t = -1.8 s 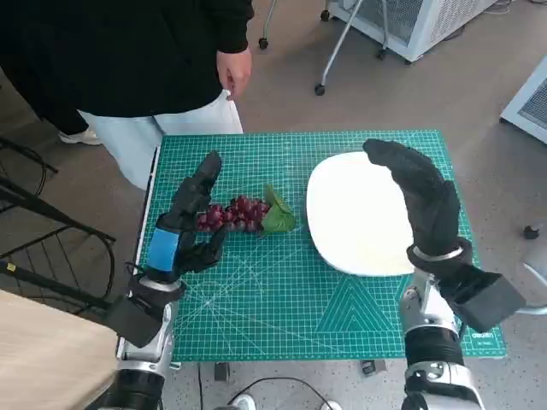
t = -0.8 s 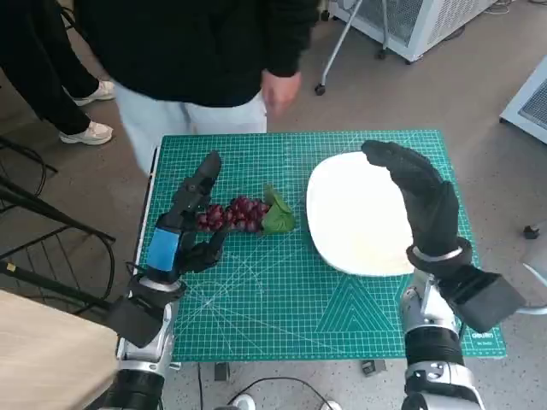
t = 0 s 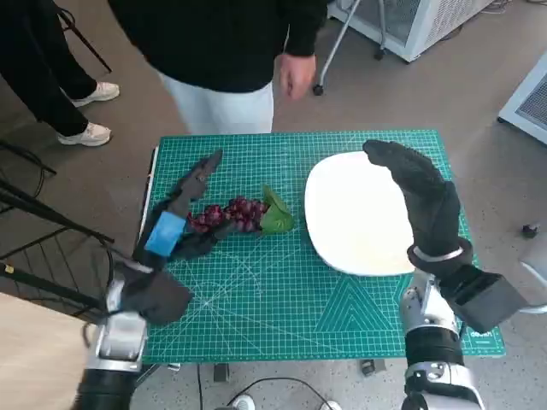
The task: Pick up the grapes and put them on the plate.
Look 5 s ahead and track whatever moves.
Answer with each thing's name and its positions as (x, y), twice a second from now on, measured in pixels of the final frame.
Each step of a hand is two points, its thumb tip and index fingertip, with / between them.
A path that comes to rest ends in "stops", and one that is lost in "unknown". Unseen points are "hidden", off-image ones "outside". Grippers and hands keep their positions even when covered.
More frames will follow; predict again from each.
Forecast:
left robot hand: (232, 224)/(220, 152) (237, 222)/(228, 155) (242, 221)/(237, 160) (248, 223)/(247, 170) (253, 225)/(255, 177) (257, 228)/(259, 184) (258, 228)/(265, 185) (257, 227)/(268, 184) (256, 227)/(266, 186) (255, 224)/(265, 184) (255, 222)/(264, 182)
human hand on the left: outside outside outside outside outside outside outside (212, 19)/(204, 27) (199, 33)/(194, 38) (204, 34)/(201, 40) (212, 32)/(211, 39)
human hand on the right: (284, 89)/(291, 98) (295, 46)/(301, 56) (305, 12)/(310, 21) (309, 12)/(312, 20) (325, 16)/(323, 25) (337, 18)/(333, 29) (344, 23)/(339, 34) (345, 25)/(341, 36) stops

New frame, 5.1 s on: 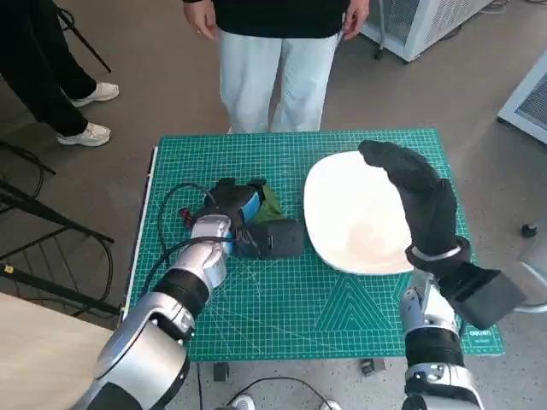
bunch of red grapes with green leaves: (237, 213) (236, 213) (238, 208) (239, 201) (236, 196) (237, 202) (252, 190) (301, 188) (344, 187) (363, 190) (369, 196)
left robot hand: (255, 221)/(263, 182) (255, 221)/(263, 182) (257, 215)/(266, 176) (257, 208)/(268, 164) (251, 204)/(268, 157) (252, 210)/(268, 163) (268, 198)/(285, 149) (318, 195)/(336, 147) (362, 193)/(382, 145) (382, 196)/(404, 148) (388, 202)/(410, 156)
right robot hand: (445, 181)/(361, 146) (446, 182)/(361, 146) (453, 182)/(367, 145) (459, 181)/(372, 143) (459, 180)/(373, 143) (461, 179)/(373, 141) (462, 179)/(375, 141) (488, 195)/(393, 145) (514, 210)/(412, 149) (535, 221)/(431, 153) (539, 223)/(436, 154)

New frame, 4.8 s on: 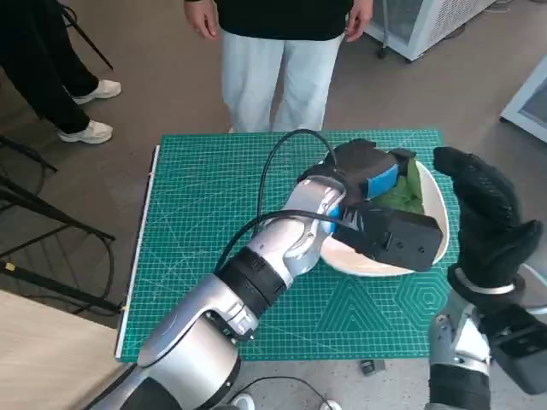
bunch of red grapes with green leaves: (372, 196) (365, 198) (361, 205) (358, 214) (355, 222) stops
left robot hand: (391, 201)/(413, 154) (384, 203)/(406, 159) (384, 206)/(404, 162) (386, 210)/(404, 166) (388, 214)/(403, 169) (346, 187)/(355, 132) (304, 160)/(307, 96) (246, 182)/(248, 112) (221, 209)/(224, 137) (205, 216)/(209, 149) (208, 216)/(210, 149)
right robot hand: (539, 224)/(436, 155) (539, 222)/(437, 153) (538, 224)/(434, 154) (537, 227)/(430, 155) (535, 231)/(426, 156) (510, 214)/(410, 148) (485, 196)/(395, 140) (452, 187)/(367, 140) (448, 184)/(361, 140) (442, 184)/(355, 143) (440, 184)/(354, 144)
human hand on the left: (215, 32)/(213, 39) (216, 32)/(214, 39) (216, 33)/(215, 40) (217, 33)/(215, 40) (217, 33)/(215, 40) (218, 34)/(215, 41) (218, 34)/(215, 41) (213, 37)/(210, 44) (205, 38)/(203, 45) (209, 37)/(207, 44) (203, 39)/(198, 45)
human hand on the right: (350, 31)/(347, 41) (352, 30)/(348, 40) (352, 30)/(349, 41) (352, 31)/(349, 42) (352, 32)/(349, 43) (353, 32)/(349, 43) (353, 32)/(350, 44) (350, 38)/(346, 49) (344, 39)/(339, 50) (349, 42)/(344, 53) (343, 45)/(338, 56)

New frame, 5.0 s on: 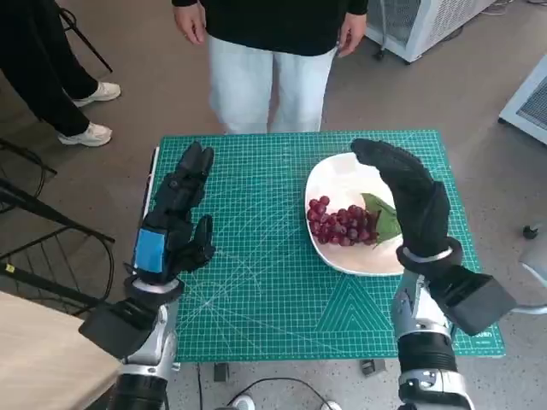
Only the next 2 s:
left robot hand: (208, 216)/(210, 149) (217, 214)/(211, 149) (226, 212)/(211, 149) (229, 213)/(214, 150) (232, 214)/(216, 151)
human hand on the left: (203, 39)/(198, 45) (122, 26)/(122, 36) (42, 14)/(45, 26) outside outside
human hand on the right: (343, 45)/(338, 56) (329, 53)/(328, 63) (315, 60)/(317, 70) (282, 61)/(285, 72) (249, 62)/(254, 74)

